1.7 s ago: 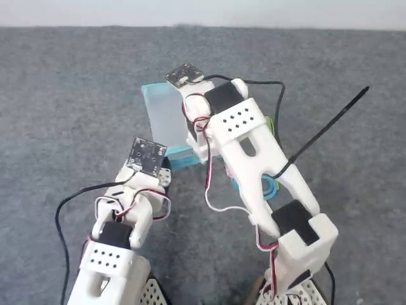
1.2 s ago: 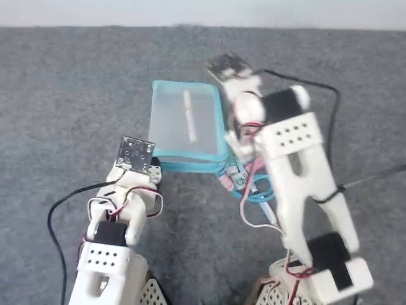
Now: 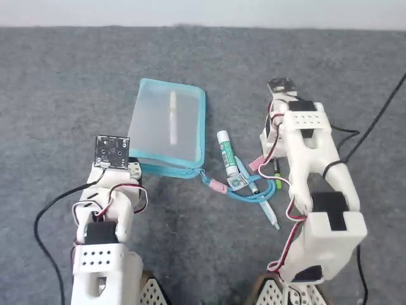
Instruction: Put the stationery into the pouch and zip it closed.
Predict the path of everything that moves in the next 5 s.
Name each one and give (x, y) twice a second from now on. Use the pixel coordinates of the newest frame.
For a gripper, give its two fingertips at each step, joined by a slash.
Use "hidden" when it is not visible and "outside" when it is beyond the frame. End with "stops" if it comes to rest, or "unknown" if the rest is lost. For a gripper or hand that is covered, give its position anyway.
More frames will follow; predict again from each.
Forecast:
translucent pouch with blue trim: (168, 128) (169, 128) (169, 128) (169, 128) (169, 128) (174, 127) (182, 126) (189, 125) (194, 126) (181, 122) (179, 119)
cream white pen: (173, 118) (174, 118) (175, 118) (175, 118) (176, 118) (180, 116) (188, 114) (195, 114) (201, 115) (195, 109) (190, 104)
green pen: (275, 152) (275, 147) (280, 147) (301, 151) (298, 161) (280, 169) (252, 176) (232, 177) (224, 169) (213, 144) (188, 113)
pink eraser: (263, 159) (254, 152) (257, 152) (257, 152) (257, 152) (257, 152) (257, 152) (257, 152) hidden (257, 152) (257, 152)
left gripper: (128, 157)/(133, 158) (129, 157)/(134, 158) (129, 157)/(134, 158) (129, 157)/(134, 158) (129, 157)/(134, 158) (135, 156)/(140, 156) (144, 153)/(150, 154) (152, 152)/(158, 153) (158, 153)/(163, 154) (163, 153)/(169, 154) (164, 153)/(170, 154)
right gripper: (271, 156)/(287, 156) (271, 161)/(285, 160) (282, 163)/(289, 162) (299, 165)/(306, 166) (298, 175)/(305, 174) (282, 183)/(289, 180) (258, 189)/(264, 185) (239, 189)/(245, 184) (229, 179)/(234, 175) (219, 161)/(226, 158) (206, 144)/(218, 139)

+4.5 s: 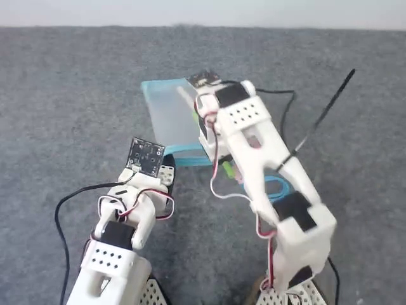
translucent pouch with blue trim: (181, 122) (179, 119) (186, 123) (169, 126) (162, 126) (162, 126) (164, 125) stops
cream white pen: (195, 109) (190, 104) (199, 111) (188, 115) (181, 116) (182, 116) (183, 114) stops
green pen: (213, 144) (188, 113) (188, 112) (176, 115) (170, 116) (170, 115) (172, 114) stops
left gripper: (163, 153)/(169, 154) (164, 153)/(170, 154) (152, 152)/(158, 153) (129, 152)/(134, 152) (120, 152)/(126, 152) (121, 152)/(127, 152) (124, 151)/(130, 152) (124, 151)/(130, 152) (124, 151)/(130, 152) (126, 151)/(131, 152) (128, 151)/(133, 151)
right gripper: (219, 161)/(226, 158) (206, 144)/(218, 139) (234, 134)/(247, 130) (256, 167)/(270, 163) (257, 179)/(271, 175) (258, 180)/(272, 176) (264, 179)/(278, 176) (264, 180)/(278, 177) (262, 190)/(276, 185) (262, 197)/(273, 192) (264, 199)/(272, 194)

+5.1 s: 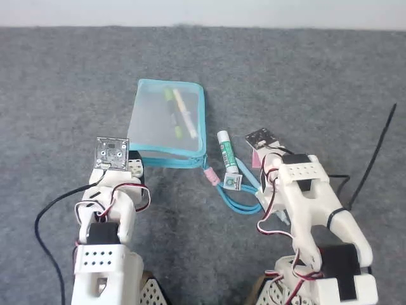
translucent pouch with blue trim: (167, 124) (167, 124) (167, 124) (167, 124) (167, 124) (174, 124) (181, 124) (183, 125) stops
cream white pen: (185, 114) (185, 114) (185, 114) (185, 114) (185, 114) (190, 112) (194, 111) (196, 111) stops
green pen: (174, 113) (174, 113) (174, 113) (174, 113) (174, 113) (179, 113) (184, 112) (186, 112) stops
light blue pen: (262, 191) (296, 168) (301, 165) (299, 166) (298, 166) (275, 175) (252, 183) (243, 188) (238, 191) (268, 189) (320, 183)
pink eraser: (258, 152) (280, 142) (284, 141) (284, 141) (284, 141) (282, 140) stops
left gripper: (128, 151)/(134, 151) (128, 151)/(134, 151) (128, 151)/(134, 151) (128, 151)/(134, 151) (128, 151)/(134, 151) (138, 153)/(144, 154) (148, 156)/(153, 157) (151, 156)/(156, 158) stops
right gripper: (264, 199)/(271, 194) (295, 187)/(302, 186) (299, 184)/(306, 183) (297, 182)/(304, 181) (294, 180)/(301, 180) (275, 188)/(282, 186) (256, 195)/(262, 192) (248, 198)/(254, 194) (244, 200)/(249, 195) (271, 195)/(276, 190) (318, 186)/(324, 183)

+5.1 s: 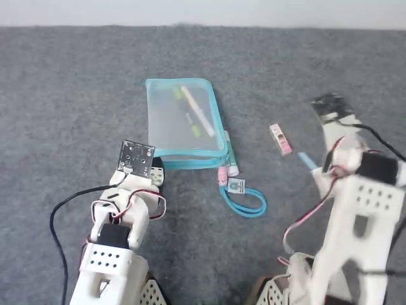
translucent pouch with blue trim: (185, 125) (185, 125) (185, 125) (185, 125) (185, 125) (185, 125) (186, 125) (191, 125) (196, 126) (199, 127) (199, 128)
cream white pen: (198, 111) (198, 111) (198, 111) (198, 111) (198, 111) (198, 111) (198, 111) hidden hidden hidden (209, 114)
green pen: (187, 112) (187, 112) (187, 112) (187, 112) (187, 112) (187, 112) (187, 112) hidden hidden hidden (201, 114)
light blue pen: (331, 182) (324, 184) (321, 185) (314, 182) (272, 175) (227, 182) (222, 175) (219, 165) (217, 155) (210, 146) (199, 142)
left gripper: (152, 156)/(158, 158) (152, 156)/(158, 158) (152, 156)/(158, 158) (152, 156)/(158, 158) (152, 156)/(158, 158) (152, 156)/(158, 158) (155, 157)/(160, 158) (161, 159)/(166, 161) (166, 161)/(172, 163) stops
right gripper: (327, 184)/(333, 181) (323, 202)/(336, 199) (322, 210)/(334, 207) (318, 205)/(325, 203) (282, 194)/(288, 191) (240, 200)/(246, 194) (228, 185)/(235, 179) (219, 166)/(228, 161) (210, 148)/(222, 143) (223, 139)/(238, 135) (258, 150)/(275, 147)

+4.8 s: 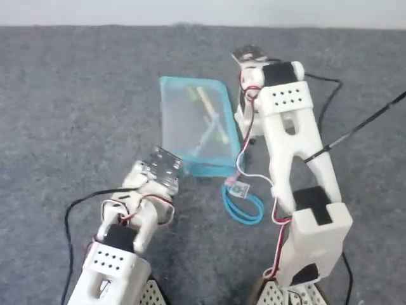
translucent pouch with blue trim: (199, 128) (199, 128) (192, 126) (185, 127) (183, 128) (185, 127) (186, 127) (186, 127) (186, 127) (195, 128) (204, 130)
cream white pen: (213, 114) (205, 114) (204, 114) (199, 115) (198, 116) (199, 116) (200, 116) (200, 116) (200, 116) (207, 116) (215, 116)
green pen: (205, 114) (195, 114) (190, 112) (187, 114) (187, 114) (188, 114) (188, 114) (188, 114) (188, 114) (195, 115) (201, 115)
light blue pen: (202, 143) (195, 141) (177, 133) (185, 130) (187, 130) (189, 129) (189, 129) (189, 129) (189, 129) (197, 129) (205, 129)
left gripper: (168, 163)/(173, 166) (167, 163)/(172, 166) (157, 159)/(162, 161) (148, 157)/(153, 159) (147, 157)/(152, 159) (149, 157)/(154, 159) (150, 157)/(155, 159) (150, 157)/(155, 159) (150, 157)/(155, 159) (160, 160)/(166, 162) (171, 163)/(176, 166)
right gripper: (252, 143)/(268, 140) (267, 159)/(285, 156) (267, 159)/(285, 156) (269, 152)/(289, 148) (271, 151)/(289, 145) (274, 150)/(288, 144) (278, 153)/(292, 148) (284, 157)/(298, 154) (289, 161)/(303, 159) (263, 169)/(275, 166) (236, 177)/(246, 172)

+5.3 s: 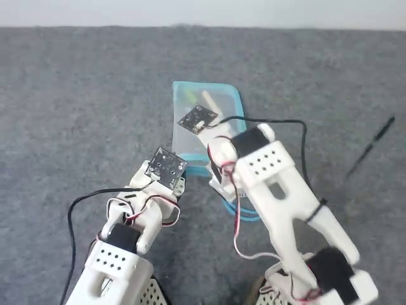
translucent pouch with blue trim: (210, 130) (203, 127) (194, 123) (185, 120) (173, 119) (173, 119) (173, 119) (173, 119) (173, 119) (195, 126) (204, 129)
cream white pen: (219, 116) hidden (191, 108) (189, 107) (184, 107) (184, 107) (184, 107) (184, 107) (184, 107) (201, 110) (208, 111)
green pen: (206, 115) (198, 112) (185, 111) (176, 110) (171, 107) (171, 107) (171, 107) (171, 107) (171, 107) (186, 111) (193, 112)
light blue pen: (210, 130) (201, 127) (192, 124) (185, 121) (177, 118) (177, 118) (177, 118) (177, 118) (177, 118) (195, 123) (203, 125)
green and white glue stick: hidden hidden hidden hidden (232, 151) (231, 151) (231, 151) (234, 149) (254, 150) (229, 169) (219, 176)
left gripper: (178, 165)/(183, 168) (179, 165)/(184, 168) (181, 165)/(186, 168) (170, 160)/(175, 163) (139, 149)/(145, 150) (139, 149)/(145, 150) (139, 149)/(145, 150) (139, 149)/(145, 150) (139, 149)/(145, 150) (167, 162)/(173, 164) (179, 168)/(184, 170)
right gripper: (220, 181)/(229, 175) (217, 175)/(226, 169) (210, 166)/(221, 160) (210, 159)/(224, 152) (229, 148)/(244, 142) (227, 159)/(242, 152) (229, 161)/(241, 154) (233, 160)/(244, 154) (254, 161)/(265, 156) (232, 183)/(242, 177) (222, 190)/(232, 183)

